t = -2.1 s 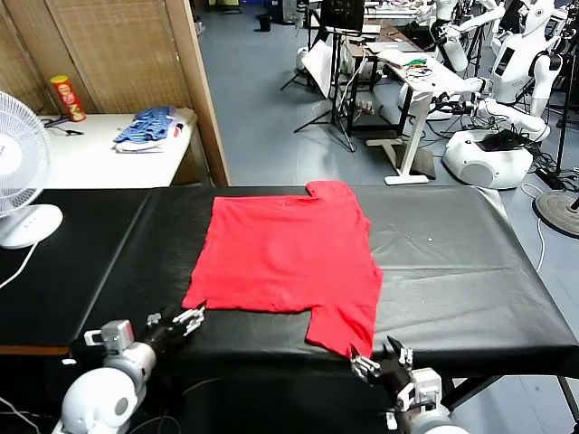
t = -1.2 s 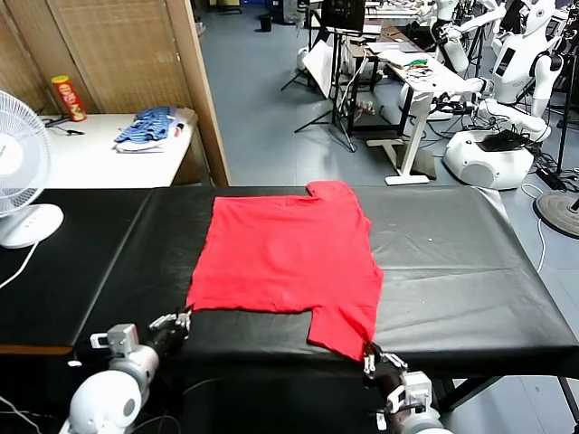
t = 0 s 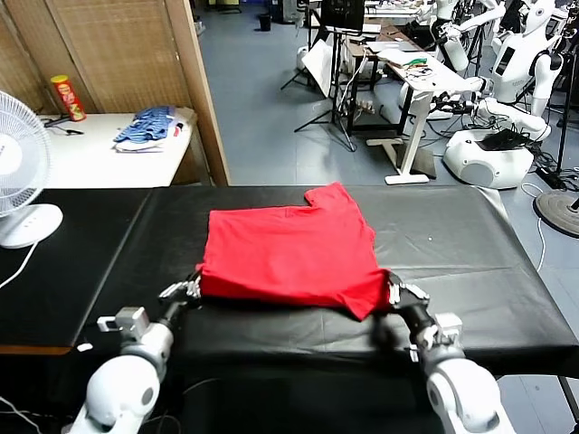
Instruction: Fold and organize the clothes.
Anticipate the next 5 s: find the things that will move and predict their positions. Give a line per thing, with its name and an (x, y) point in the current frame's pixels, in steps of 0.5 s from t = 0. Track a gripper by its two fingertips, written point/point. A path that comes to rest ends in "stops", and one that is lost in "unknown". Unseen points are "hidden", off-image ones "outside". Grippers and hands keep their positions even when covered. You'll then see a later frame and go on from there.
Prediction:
red T-shirt: (295, 253) (289, 247) (289, 247) (290, 249) (291, 253) (295, 277) (293, 281) stops
robot's left gripper: (201, 268)/(204, 268) (193, 259)/(196, 259) (179, 272)/(211, 271) (193, 285)/(208, 284) (191, 292)/(193, 293) (187, 325)/(196, 326) (167, 310)/(204, 314) (187, 234)/(217, 233) (195, 234)/(222, 233) (211, 234)/(214, 234) (204, 226)/(206, 226)
robot's right gripper: (376, 254)/(373, 255) (361, 250)/(355, 251) (383, 276)/(352, 284) (371, 291)/(368, 292) (383, 320)/(381, 320) (396, 329)/(380, 332) (413, 267)/(378, 275) (386, 218)/(357, 221) (367, 213)/(340, 215) (353, 216)/(350, 216) (356, 213)/(354, 214)

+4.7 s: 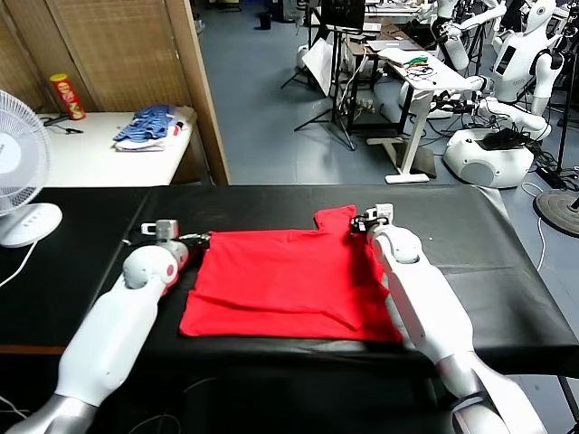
red T-shirt: (293, 281) (288, 281) (286, 288) (286, 295) stops
robot's left gripper: (211, 232)/(213, 231) (198, 228)/(200, 228) (188, 255)/(190, 255) (190, 275)/(193, 276) (184, 291)/(197, 295) (176, 273)/(210, 278) (191, 259)/(218, 258) (209, 265)/(212, 265) (193, 261)/(196, 261) (184, 263)/(198, 264) (164, 261)/(197, 260)
robot's right gripper: (352, 210)/(350, 210) (362, 223)/(359, 223) (369, 253)/(366, 253) (371, 281)/(369, 282) (386, 278)/(364, 284) (397, 248)/(364, 252) (379, 256)/(351, 258) (370, 258)/(354, 259) (374, 258)/(371, 258) (385, 257)/(365, 258) (398, 259)/(364, 262)

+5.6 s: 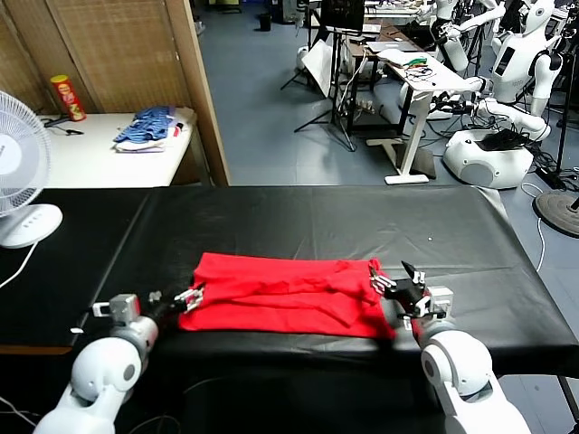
red T-shirt: (287, 296) (287, 296) (259, 294) (220, 288) (237, 287) (240, 289) (239, 289) (239, 289) (239, 289) (239, 289) (226, 288)
robot's left gripper: (177, 286)/(208, 283) (199, 294)/(206, 294) (169, 275)/(172, 276) (127, 258)/(131, 259) (234, 266)/(237, 267) (261, 273)/(264, 273) (257, 264)/(286, 264) (181, 274)/(213, 272) (176, 280)/(203, 271) (191, 285)/(208, 273) (201, 283)/(202, 282)
robot's right gripper: (398, 263)/(365, 266) (396, 262)/(362, 265) (395, 262)/(362, 265) (395, 267)/(361, 270) (403, 276)/(369, 277) (396, 277)/(362, 280) (369, 274)/(337, 279) (301, 270)/(270, 284) (301, 275)/(270, 289) (318, 267)/(286, 275) (329, 268)/(297, 275)

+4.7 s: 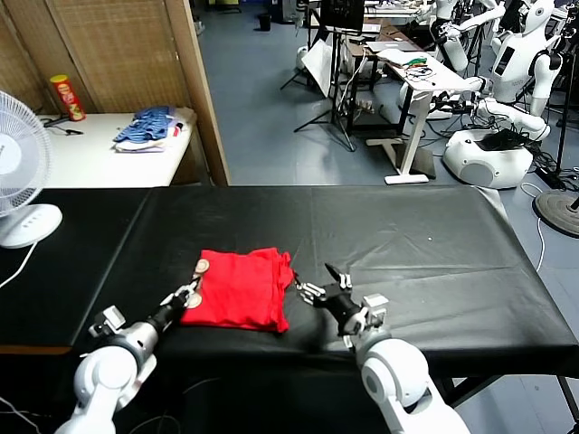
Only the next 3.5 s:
red T-shirt: (239, 289) (218, 287) (153, 272) (132, 272) (210, 294) (213, 295) (236, 290) (254, 286)
robot's left gripper: (195, 284)/(203, 278) (191, 279)/(194, 279) (114, 254)/(117, 254) (131, 248)/(134, 249) (242, 279)/(250, 282) (237, 269)/(270, 282) (214, 270)/(250, 280) (204, 278)/(240, 285)
robot's right gripper: (321, 267)/(289, 274) (342, 269)/(309, 275) (367, 272)/(331, 277) (361, 279)/(326, 286) (352, 293)/(318, 302) (299, 303)/(268, 313) (260, 304)/(250, 308) (308, 285)/(298, 290)

